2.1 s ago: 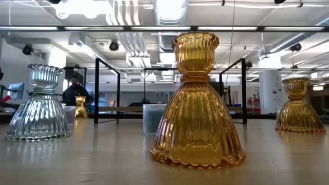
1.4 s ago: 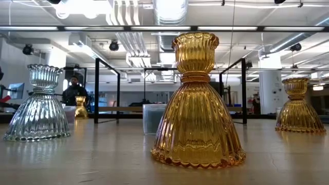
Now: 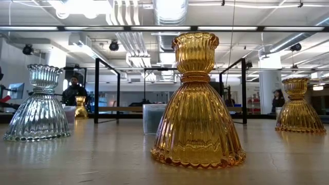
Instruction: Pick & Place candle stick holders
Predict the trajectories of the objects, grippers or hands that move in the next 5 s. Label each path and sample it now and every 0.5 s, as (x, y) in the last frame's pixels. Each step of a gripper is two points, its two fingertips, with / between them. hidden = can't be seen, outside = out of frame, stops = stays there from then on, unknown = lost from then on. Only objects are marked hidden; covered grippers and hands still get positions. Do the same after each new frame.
robot's left gripper: outside outside outside (77, 17)/(84, 17) (77, 53)/(84, 53) (92, 63)/(99, 62) (94, 71)/(99, 72) (82, 77)/(87, 78) (78, 81)/(83, 82) (78, 81)/(85, 82) (83, 74)/(91, 74)

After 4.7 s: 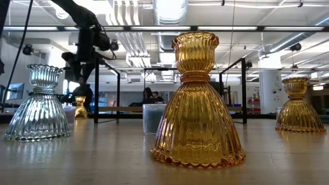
robot's left gripper: (77, 80)/(85, 81) (90, 70)/(99, 70) (103, 63)/(114, 63) (107, 42)/(116, 42) (124, 36)/(133, 34) (106, 39)/(117, 40) (93, 56)/(104, 57) (87, 59)/(98, 60) (90, 72)/(99, 73) (82, 68)/(92, 69) (84, 75)/(94, 75)
robot's right gripper: outside outside outside outside outside outside (215, 4)/(215, 5) (215, 7)/(214, 7) (214, 3)/(214, 4) (215, 3)/(214, 4) outside

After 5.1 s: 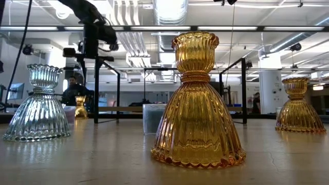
robot's left gripper: (84, 78)/(94, 78) (80, 86)/(89, 88) (80, 91)/(89, 93) (79, 93)/(88, 95) (79, 93)/(88, 95) (87, 69)/(96, 71) (89, 68)/(100, 70) (81, 86)/(92, 87) (93, 79)/(103, 78) (75, 82)/(86, 82) (66, 101)/(77, 100)

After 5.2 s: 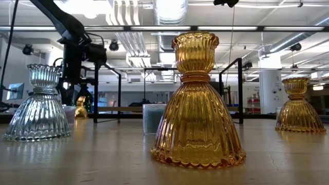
amber glass candlestick holder: (80, 108) (80, 108) (80, 108) (81, 108) (81, 108) (81, 108) (82, 108) (82, 105) (93, 87) (109, 59) (125, 42)
robot's left gripper: (63, 104)/(74, 103) (72, 105)/(82, 103) (78, 105)/(88, 104) (78, 103)/(87, 102) (77, 103)/(87, 102) (76, 105)/(86, 104) (78, 104)/(85, 104) (80, 103)/(87, 103) (77, 87)/(85, 87) (91, 49)/(99, 48) (124, 38)/(131, 36)

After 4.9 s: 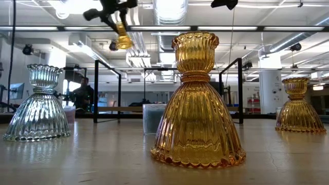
amber glass candlestick holder: (123, 38) (132, 59) (139, 82) (141, 84) (161, 74) (169, 80) (167, 85) (166, 91) (164, 95) (161, 96) (160, 96)
robot's left gripper: (120, 34)/(126, 32) (131, 54)/(137, 54) (138, 76)/(144, 77) (143, 78)/(148, 78) (162, 68)/(165, 66) (167, 75)/(170, 73) (158, 82)/(161, 81) (166, 84)/(168, 82) (164, 91)/(166, 90) (159, 91)/(163, 90) (158, 79)/(162, 77)

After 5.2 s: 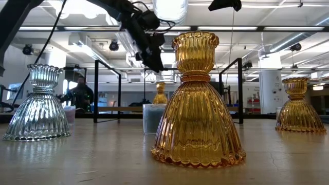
amber glass candlestick holder: (160, 96) (160, 96) (160, 96) (160, 96) (156, 97) (147, 96) (139, 96) (135, 96) stops
robot's left gripper: (158, 72)/(162, 70) (155, 77)/(158, 75) (157, 80)/(160, 78) (158, 85)/(161, 83) (154, 88)/(155, 88) (144, 88)/(144, 88) (138, 87)/(138, 87) (130, 89)/(131, 88) (132, 88)/(133, 88) stops

